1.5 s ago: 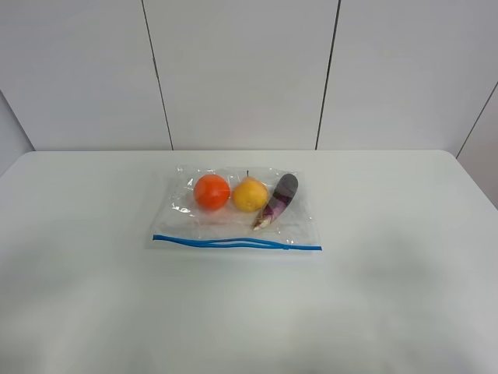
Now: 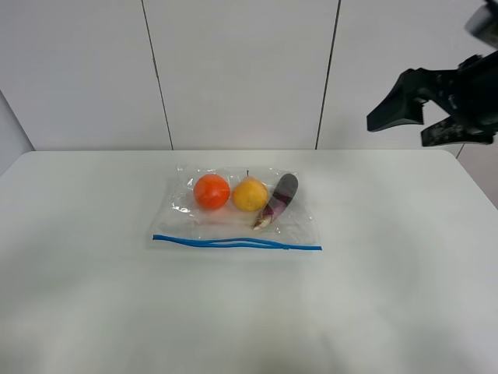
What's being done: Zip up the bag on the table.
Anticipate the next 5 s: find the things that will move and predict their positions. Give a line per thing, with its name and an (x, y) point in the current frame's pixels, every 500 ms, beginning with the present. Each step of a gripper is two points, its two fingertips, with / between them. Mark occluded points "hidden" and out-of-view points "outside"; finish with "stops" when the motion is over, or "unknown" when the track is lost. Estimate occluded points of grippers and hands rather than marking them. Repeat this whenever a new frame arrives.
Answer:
clear zip bag with blue zipper and produce inside: (237, 208) (237, 208) (237, 208) (237, 208) (237, 208) (237, 207) (236, 206) (235, 200) (232, 189) stops
right gripper: (368, 128)/(423, 142) (345, 169)/(390, 188) (321, 210)/(357, 234) (303, 233)/(331, 259) (296, 233)/(314, 254) (299, 235)/(312, 250) (303, 242)/(306, 246) (301, 225)/(304, 230) (297, 194)/(299, 200) (296, 186)/(298, 191) (296, 185)/(298, 191)

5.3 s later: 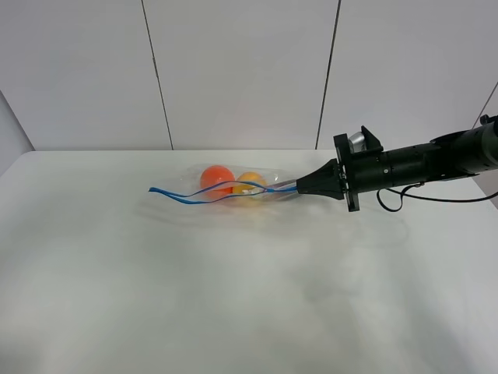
left gripper: outside outside outside (223, 127)/(229, 195) (272, 151)/(278, 213) (276, 161)/(278, 208) (279, 171)/(278, 202) (277, 178)/(277, 196) (272, 182)/(273, 189) (220, 183)/(222, 188) (191, 178)/(194, 184)

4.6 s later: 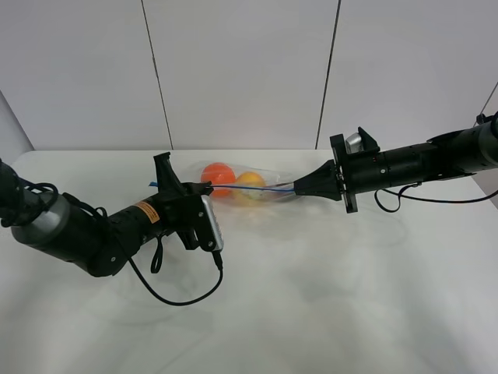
left gripper: (211, 183)/(213, 189) (186, 177)/(189, 183) (162, 171)/(165, 177) (145, 166)/(154, 178) (109, 152)/(136, 188) (91, 170)/(131, 192) (93, 186)/(130, 191) (75, 186)/(121, 186) (48, 174)/(101, 174) (16, 170)/(63, 169) (0, 185)/(25, 185)

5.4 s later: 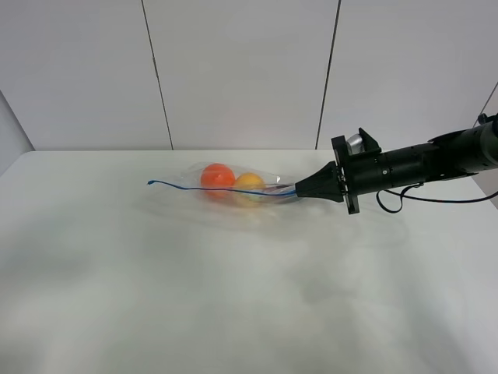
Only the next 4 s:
clear zip bag with blue zipper and produce inside: (233, 187) (233, 187) (234, 191) (236, 197) (237, 199) stops
right gripper: (296, 189)/(297, 194) (296, 189)/(297, 194) (293, 181)/(309, 207) (361, 169)/(406, 178) (411, 213)/(465, 216) (451, 279)/(496, 283) outside outside outside

